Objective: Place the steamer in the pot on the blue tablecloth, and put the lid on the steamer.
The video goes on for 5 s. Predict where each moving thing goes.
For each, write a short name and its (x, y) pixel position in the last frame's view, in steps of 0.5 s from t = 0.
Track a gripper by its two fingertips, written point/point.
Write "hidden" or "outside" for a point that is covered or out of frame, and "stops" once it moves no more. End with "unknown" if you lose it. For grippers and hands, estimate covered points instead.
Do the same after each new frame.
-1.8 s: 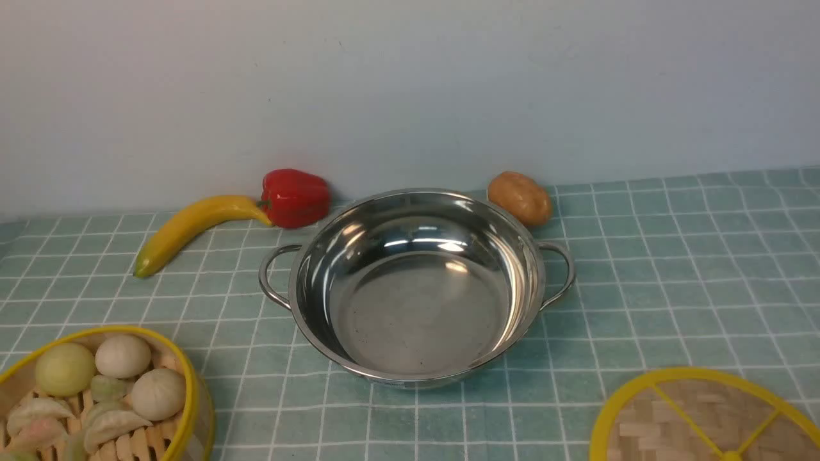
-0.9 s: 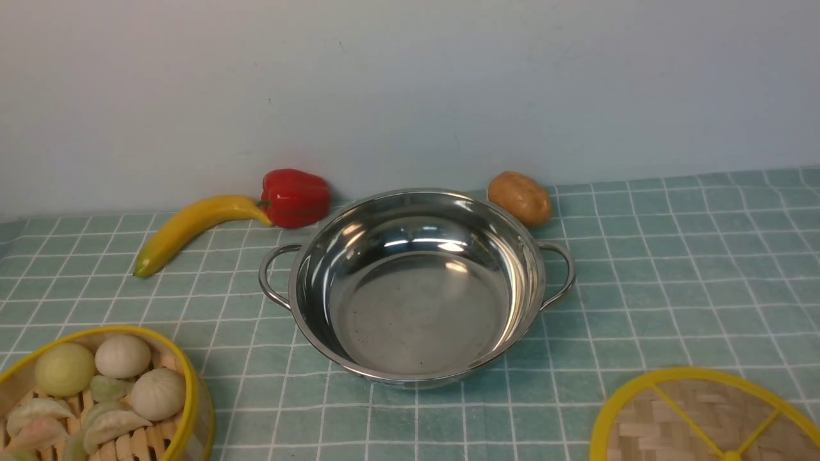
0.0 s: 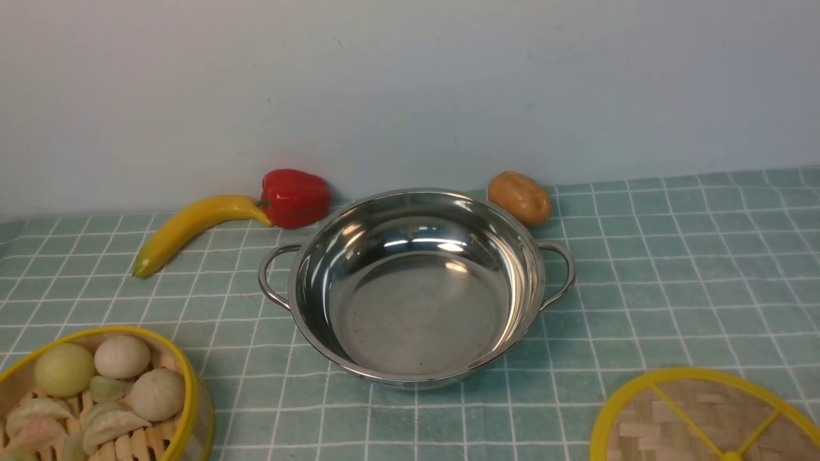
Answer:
bamboo steamer with dumplings: (96, 412) (96, 412) (96, 412) (96, 412) (96, 412) (97, 385) (158, 263) (380, 213) (390, 239) (400, 266) (409, 287)
robot's left gripper: outside outside outside outside outside outside (189, 265)/(195, 271) (401, 272)/(403, 281) (424, 332)/(425, 340) (428, 341)/(430, 349) (426, 265)/(456, 308)

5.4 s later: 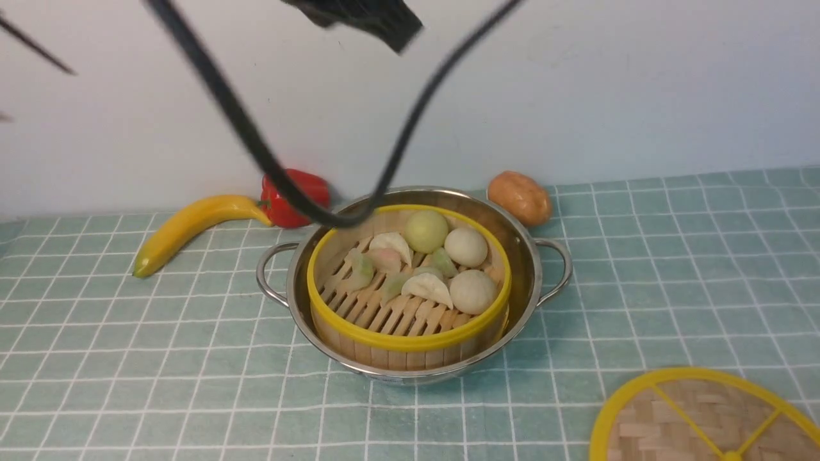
robot's left gripper: (361, 5)/(366, 10) outside outside (83, 338)/(88, 338) outside outside outside outside stops
robot's right gripper: outside outside outside outside outside outside outside outside outside (776, 362)/(799, 350) (729, 444)/(751, 431)

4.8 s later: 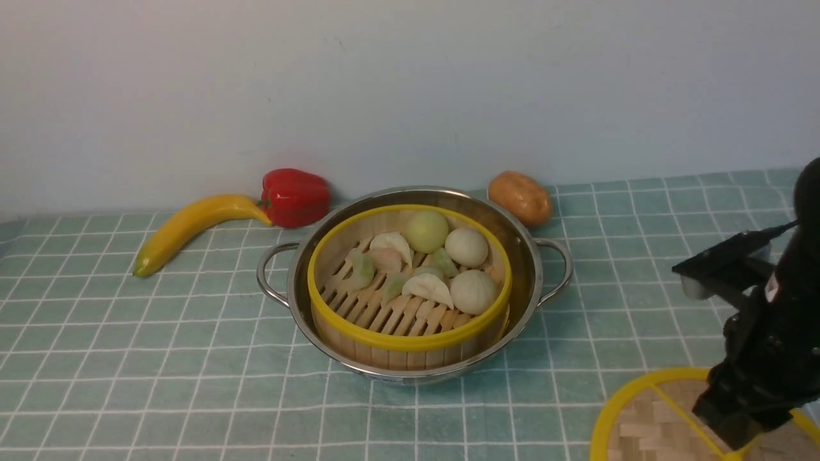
yellow-rimmed woven lid: (715, 448) (715, 448) (729, 416) (735, 353) (547, 201) (432, 229) (426, 227) (429, 231) (428, 244) (421, 244) (416, 249)
robot's right gripper: (734, 437)/(756, 424) outside/(750, 449) outside (773, 351)/(791, 342) (576, 190)/(588, 179) (458, 225)/(466, 213) (449, 222)/(458, 210) (447, 211)/(456, 200) (445, 223)/(453, 212) (438, 224)/(445, 212) (425, 232)/(431, 219)

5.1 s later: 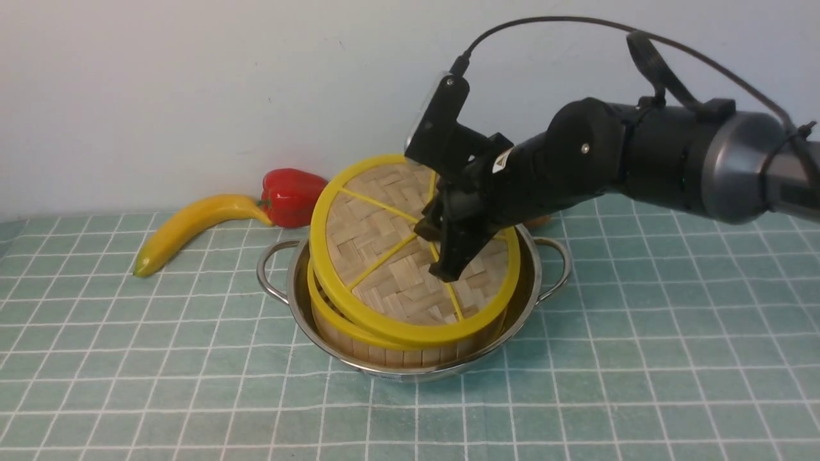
yellow-rimmed woven lid: (415, 250) (416, 246) (412, 226) (413, 237) (412, 243) (409, 247) (407, 241) (405, 235) (411, 251) (414, 251) (411, 239)
robot's right gripper: (424, 230)/(431, 217) (424, 239)/(430, 226) (424, 216)/(430, 203) (423, 226)/(429, 214) (420, 224)/(427, 212) (412, 227)/(419, 214) (404, 235)/(410, 222) (406, 221)/(412, 207) (409, 233)/(415, 219) (412, 238)/(417, 224) (410, 220)/(416, 206)

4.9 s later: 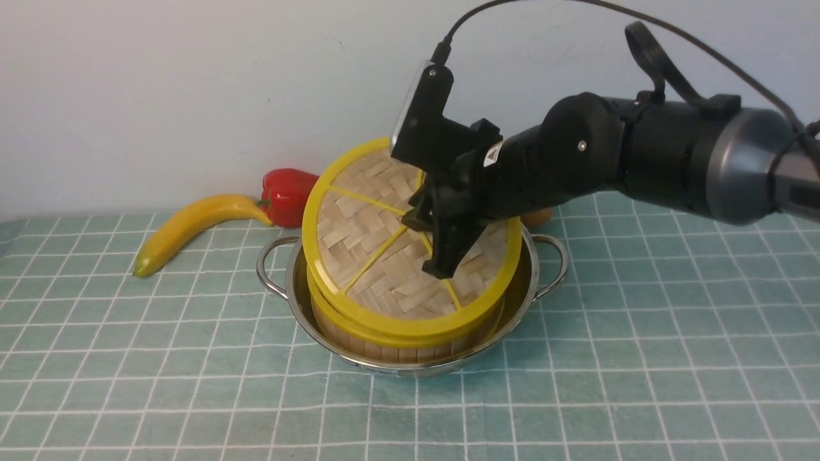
yellow-rimmed woven lid: (411, 238) (409, 247) (408, 242) (407, 236) (407, 236) (409, 246) (410, 257) (409, 256) (409, 259) (409, 257) (409, 242)

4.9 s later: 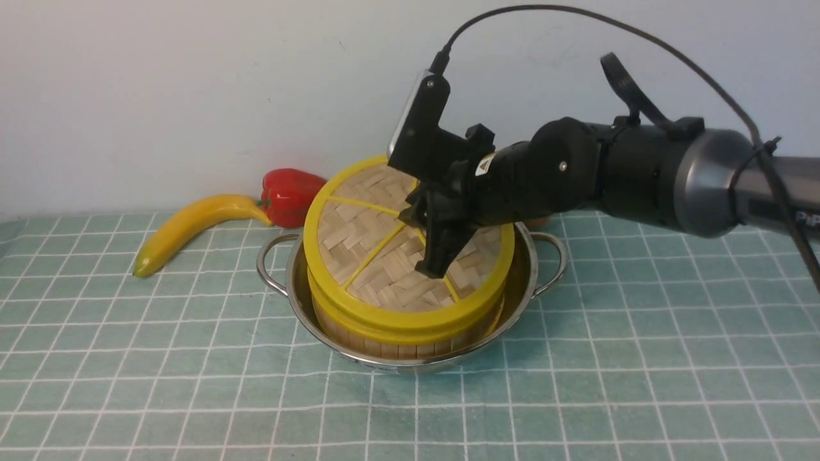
yellow-rimmed woven lid: (409, 243) (409, 237) (407, 240) (407, 248) (409, 259) stops

